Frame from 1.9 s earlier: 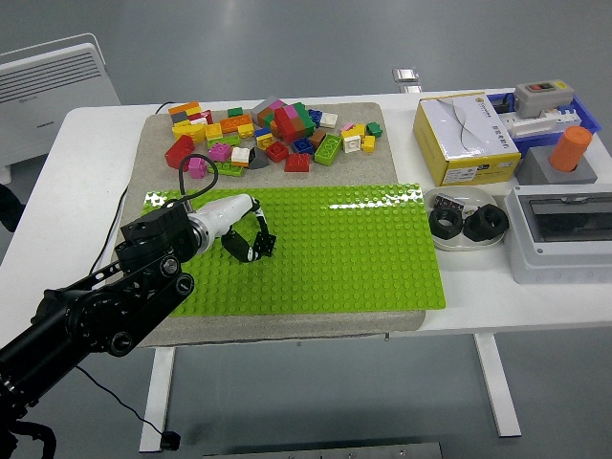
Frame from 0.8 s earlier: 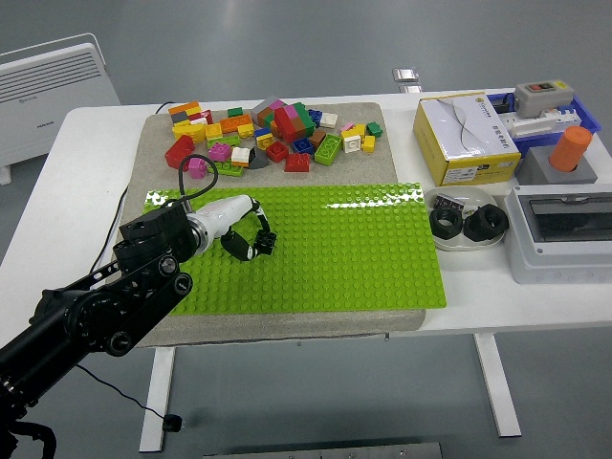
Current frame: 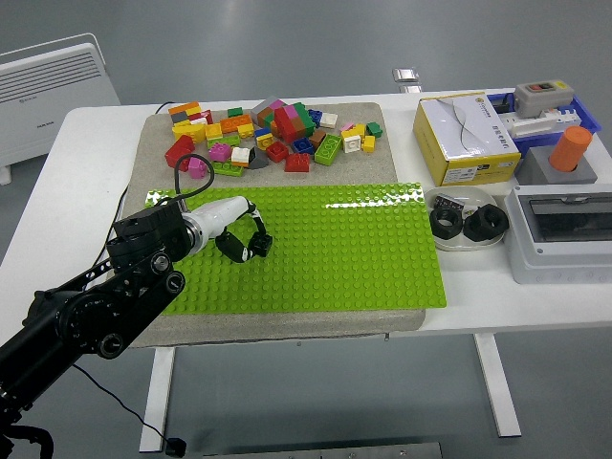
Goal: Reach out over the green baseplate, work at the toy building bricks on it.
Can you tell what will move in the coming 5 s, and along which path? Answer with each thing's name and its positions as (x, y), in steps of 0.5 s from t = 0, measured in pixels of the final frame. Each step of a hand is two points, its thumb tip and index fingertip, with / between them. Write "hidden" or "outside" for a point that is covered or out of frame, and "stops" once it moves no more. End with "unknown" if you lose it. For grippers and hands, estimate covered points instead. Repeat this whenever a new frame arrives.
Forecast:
black toy brick: (260, 245) (256, 239) (251, 234) (248, 232) (248, 232) (248, 232) (248, 234) (252, 236) stops
white and black robot hand: (253, 251)/(264, 235) (249, 246)/(259, 230) (245, 243)/(254, 223) (244, 243)/(255, 217) (242, 247)/(252, 213) (231, 256)/(244, 222) (233, 261)/(245, 226) (236, 264)/(250, 227) (239, 260)/(248, 229) (241, 256)/(250, 228) (244, 250)/(255, 223)

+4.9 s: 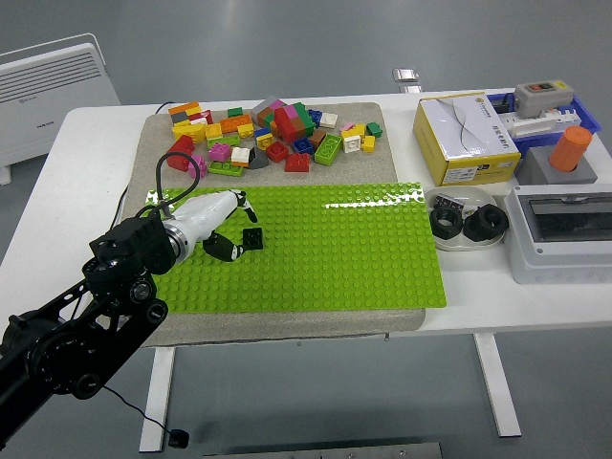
white and black robot hand: (244, 249)/(255, 221) (244, 256)/(251, 230) (246, 257)/(253, 232) (247, 257)/(253, 233) (248, 253)/(254, 230) (249, 247)/(258, 226) (256, 266)/(260, 228) (274, 265)/(262, 230) (276, 250)/(257, 231) (270, 247)/(252, 232) (269, 249)/(252, 233)

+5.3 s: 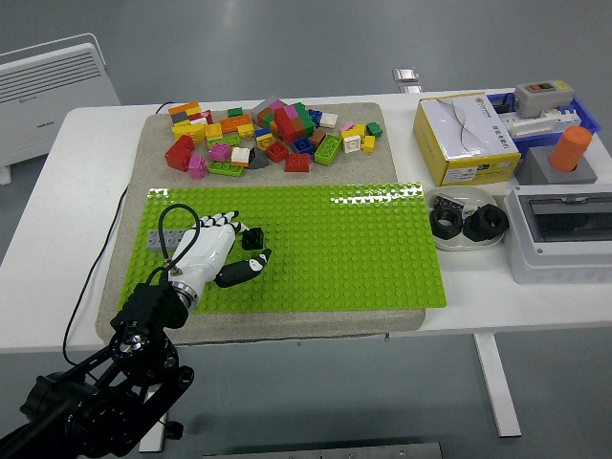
white and black robot hand: (269, 251)/(252, 233) (271, 252)/(253, 234) (263, 251)/(248, 232) (278, 246)/(263, 227) (195, 232)/(200, 185) (176, 218)/(179, 171) (179, 224)/(180, 180) (182, 223)/(182, 179) (187, 230)/(187, 186) (191, 226)/(192, 183) (169, 237)/(174, 200)

